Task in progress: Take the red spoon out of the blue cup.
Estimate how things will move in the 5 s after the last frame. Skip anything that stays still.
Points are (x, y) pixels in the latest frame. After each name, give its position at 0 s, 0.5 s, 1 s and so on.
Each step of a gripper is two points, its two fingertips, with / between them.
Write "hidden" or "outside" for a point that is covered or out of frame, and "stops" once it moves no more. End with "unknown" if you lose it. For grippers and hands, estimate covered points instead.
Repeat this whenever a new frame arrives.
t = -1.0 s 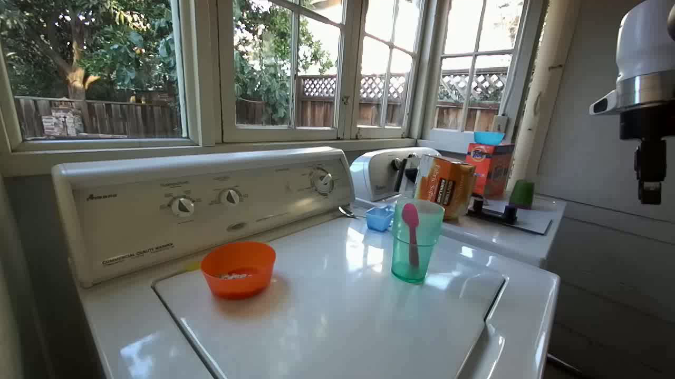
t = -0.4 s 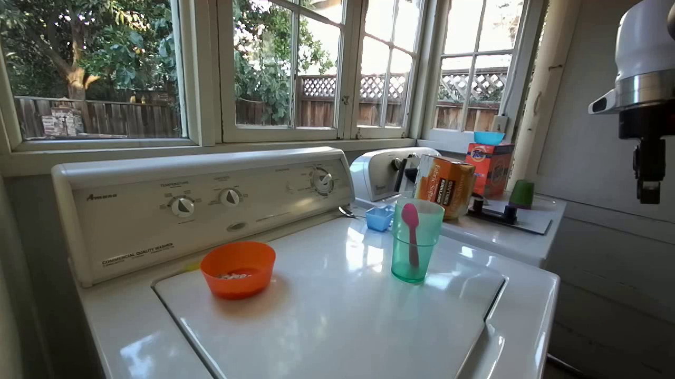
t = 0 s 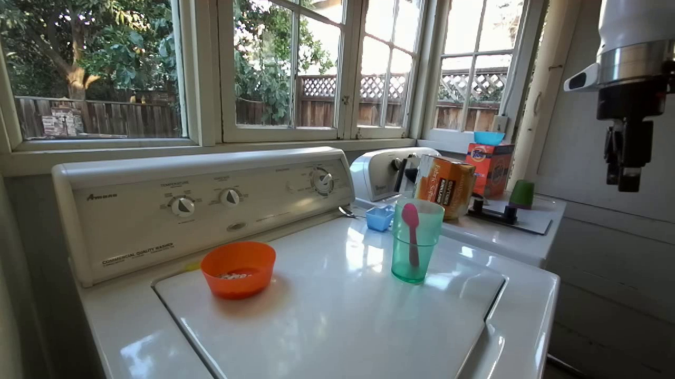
red plastic spoon: (412, 233) (412, 233) (412, 233) (412, 233) (412, 233) (412, 233) (412, 233) (412, 233) (412, 233) (412, 226) (411, 217)
gripper: (616, 185)/(629, 192) (552, 158)/(558, 166) (493, 163)/(482, 171) (489, 161)/(477, 169) (449, 174)/(433, 183) (434, 177)/(415, 188) (424, 189)/(409, 196) (421, 197)/(408, 204) (416, 198)/(407, 203) (414, 202)/(407, 205) (413, 204)/(410, 205)

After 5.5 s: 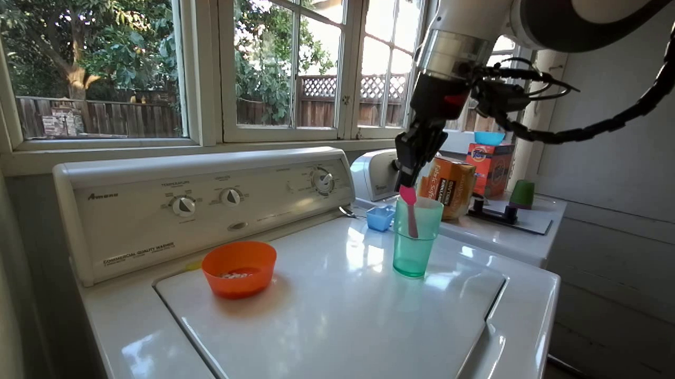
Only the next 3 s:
red plastic spoon: (410, 208) (399, 162) (387, 179) (351, 238) (335, 268) (336, 281) (336, 292)
gripper: (407, 185)/(406, 185) (401, 122)/(399, 122) (389, 162)/(389, 164) (361, 236)/(361, 239) (351, 271)/(352, 275) (346, 240)/(351, 271) (407, 138)/(415, 169)

